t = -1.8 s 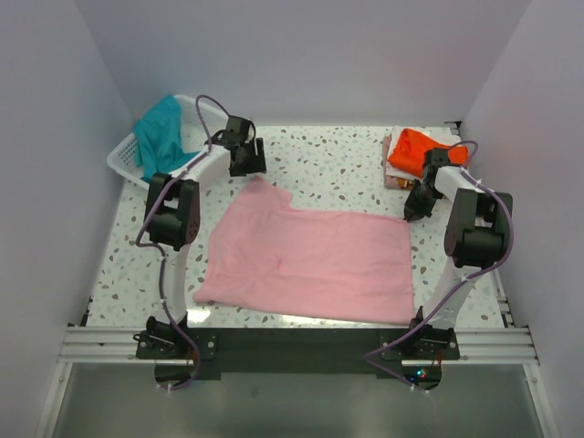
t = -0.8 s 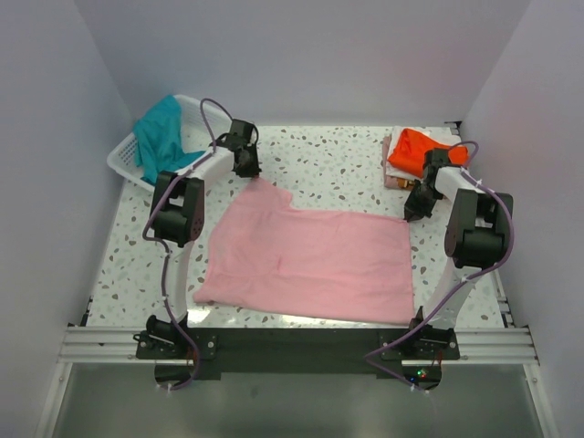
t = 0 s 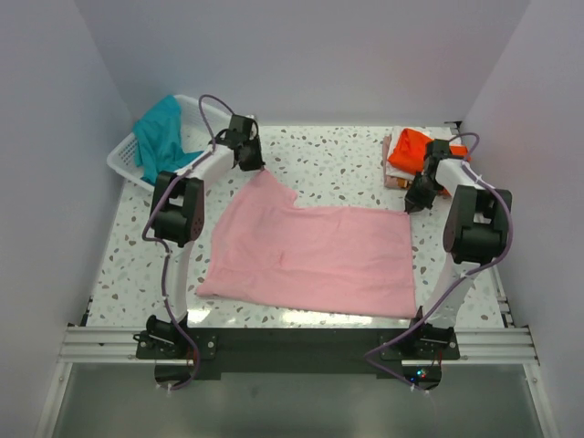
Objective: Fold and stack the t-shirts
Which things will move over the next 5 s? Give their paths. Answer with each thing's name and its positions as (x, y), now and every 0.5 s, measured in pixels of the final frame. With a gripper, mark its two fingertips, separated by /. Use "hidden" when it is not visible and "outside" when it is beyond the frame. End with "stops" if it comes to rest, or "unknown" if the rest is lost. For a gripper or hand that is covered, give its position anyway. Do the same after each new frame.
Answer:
pink t-shirt: (308, 253) (313, 227) (312, 229) (315, 237) (316, 241) (316, 244) stops
robot's left gripper: (263, 167)/(263, 167) (263, 140)/(263, 140) (257, 157)/(257, 157) (246, 186)/(246, 186) (236, 204)/(236, 204) (231, 215)/(231, 215) (230, 230)/(230, 230) (223, 237)/(235, 236) (263, 215)/(274, 215) (292, 230)/(300, 231) (287, 223)/(296, 224)
robot's right gripper: (407, 212)/(407, 212) (409, 187)/(409, 187) (408, 204)/(408, 205) (408, 218)/(409, 219) (410, 229)/(411, 229) (411, 234)/(411, 234) (413, 244)/(414, 244) (406, 248)/(418, 252) (395, 226)/(411, 231) (391, 233)/(407, 237) (389, 235)/(405, 240)

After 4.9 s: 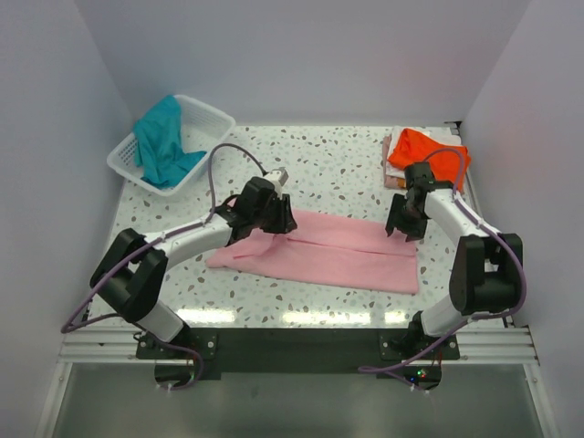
pink t-shirt: (316, 248) (316, 248) (316, 248) (316, 248) (316, 248) (318, 245) (328, 234) (333, 224) (331, 224) (332, 223) (327, 219)
robot's left gripper: (288, 225)/(296, 226) (280, 226)/(288, 227) (279, 240)/(287, 240) (286, 248)/(294, 249) (281, 238)/(289, 238) (254, 246)/(262, 244) (275, 204)/(281, 204) (284, 179)/(292, 180) (280, 183)/(289, 183) (285, 189)/(294, 188) (291, 179)/(299, 179)
robot's right gripper: (389, 235)/(406, 239) (389, 235)/(406, 239) (389, 236)/(406, 240) (389, 239)/(406, 243) (386, 230)/(402, 234) (371, 242)/(387, 246) (371, 253)/(386, 257) (364, 266)/(380, 268) (372, 272)/(385, 272) (369, 280)/(380, 280) (354, 288)/(364, 287)

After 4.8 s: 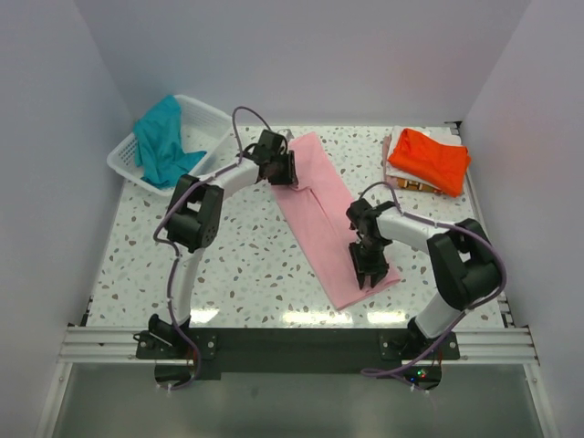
pink t-shirt: (330, 220) (320, 217) (311, 214) (311, 214) (311, 214) (311, 214) (311, 214) (311, 214) (311, 214) (310, 208) (308, 196)
robot's left gripper: (289, 183)/(297, 182) (294, 174)/(303, 175) (292, 168)/(310, 171) (273, 160)/(297, 164) (255, 264)/(279, 268) (255, 278)/(278, 278) (270, 287)/(288, 288) (274, 292)/(287, 293) (286, 295)/(286, 295) (287, 277)/(287, 277) (280, 241)/(280, 241)
robot's right gripper: (360, 287)/(370, 286) (335, 290)/(345, 289) (306, 278)/(316, 275) (329, 277)/(343, 274) (345, 287)/(359, 286) (347, 289)/(354, 289) (347, 290)/(349, 290) (347, 290)/(349, 290) (347, 290)/(348, 290) (345, 275)/(345, 275) (335, 243)/(335, 243)

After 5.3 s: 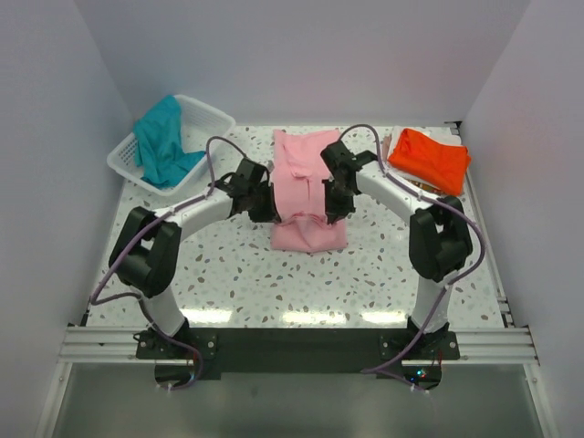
pink t-shirt: (308, 191) (307, 181) (308, 177) (309, 175) (309, 175) (309, 176) (309, 177) (303, 182) (300, 197) (302, 218) (302, 232)
robot's left gripper: (280, 220)/(280, 220) (282, 188)/(282, 188) (277, 182)/(277, 182) (265, 180)/(286, 172) (269, 203)/(290, 198) (269, 210)/(288, 206) (282, 219)/(282, 219) (279, 213)/(279, 213) (274, 226)/(274, 226) (274, 256)/(274, 256) (271, 266)/(271, 266)
robot's right gripper: (330, 222)/(330, 222) (331, 191)/(331, 191) (339, 186)/(339, 186) (329, 180)/(349, 184) (336, 201)/(354, 204) (338, 212)/(350, 214) (340, 223)/(341, 223) (344, 224)/(344, 224) (350, 227)/(350, 227) (357, 250)/(357, 250) (361, 255)/(361, 255)

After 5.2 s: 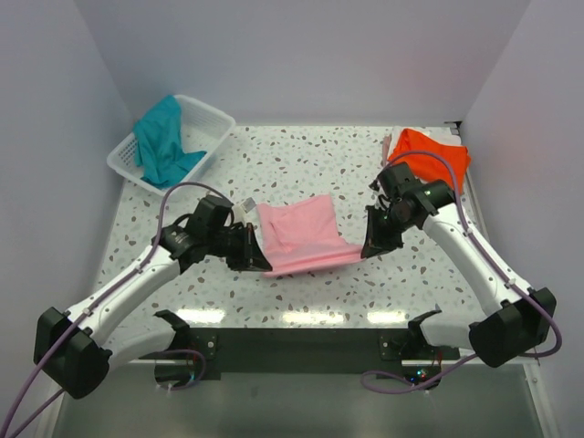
pink t-shirt: (302, 237) (302, 239) (304, 239) (303, 229) (305, 223) (307, 222) (307, 222) (307, 222) (307, 222) (306, 221) (303, 218)
robot's left gripper: (270, 269)/(270, 269) (273, 275)/(273, 275) (271, 263)/(272, 263) (266, 237)/(266, 237) (251, 216)/(269, 200) (258, 218)/(279, 205) (263, 211)/(283, 200) (273, 210)/(289, 201) (280, 208)/(285, 205) (277, 204)/(277, 204) (265, 204)/(265, 204)
robot's right gripper: (365, 255)/(365, 255) (359, 241)/(359, 241) (349, 222)/(349, 222) (338, 200)/(338, 200) (327, 178)/(352, 183) (338, 191)/(362, 196) (333, 190)/(353, 194) (331, 197)/(346, 200) (333, 199)/(338, 200) (334, 198)/(334, 198) (324, 180)/(324, 180)

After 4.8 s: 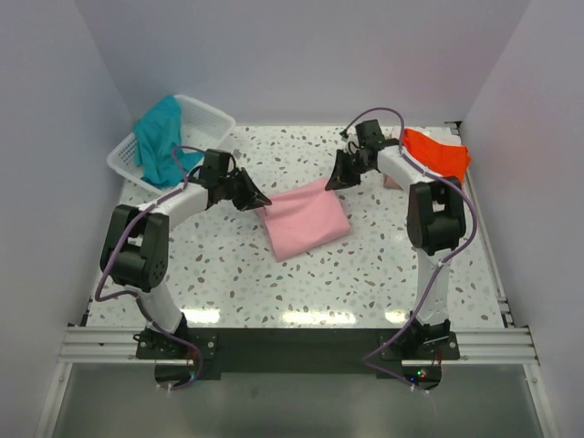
pink t-shirt: (305, 220) (300, 214) (300, 214) (300, 214) (300, 214) (302, 210) (322, 193) (367, 166) (391, 140) (408, 130) (409, 141)
robot's left gripper: (270, 203)/(270, 202) (248, 206)/(263, 192) (253, 214)/(273, 201) (257, 222)/(275, 210) (269, 219)/(269, 218) (267, 220)/(279, 212) (263, 215)/(282, 202) (258, 215)/(279, 204) (256, 222)/(277, 210) (253, 223)/(274, 211) (251, 224)/(273, 212)
robot's right gripper: (328, 189)/(328, 189) (311, 175)/(327, 179) (321, 180)/(341, 184) (324, 193)/(341, 198) (316, 198)/(332, 202) (314, 205)/(316, 206) (336, 167)/(337, 167) (381, 151)/(382, 151) (403, 123)/(404, 123) (420, 113)/(421, 113) (430, 128)/(431, 128)

